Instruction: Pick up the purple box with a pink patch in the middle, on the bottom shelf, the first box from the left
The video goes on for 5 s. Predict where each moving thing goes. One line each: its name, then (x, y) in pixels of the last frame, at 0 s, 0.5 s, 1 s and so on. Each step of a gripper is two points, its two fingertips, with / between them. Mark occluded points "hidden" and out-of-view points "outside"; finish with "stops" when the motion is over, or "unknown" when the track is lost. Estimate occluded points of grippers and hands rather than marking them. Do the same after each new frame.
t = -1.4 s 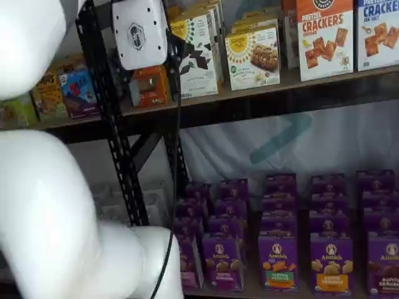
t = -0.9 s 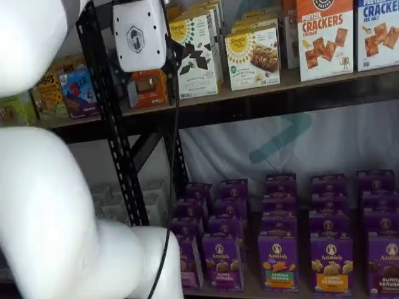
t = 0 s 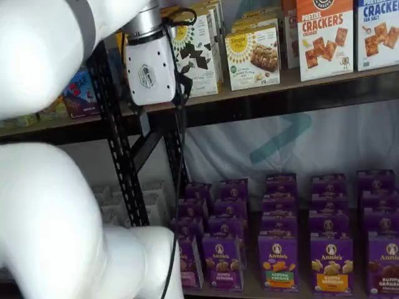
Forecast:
gripper: (147, 131)/(180, 128) (154, 161)/(186, 160) (159, 187)/(189, 187) (165, 211)/(193, 212) (172, 233)/(199, 235) (177, 253)/(203, 254) (177, 256)/(202, 257) (174, 255)/(198, 256) (173, 250)/(195, 250) (179, 244)/(200, 244) (182, 239)/(203, 240)

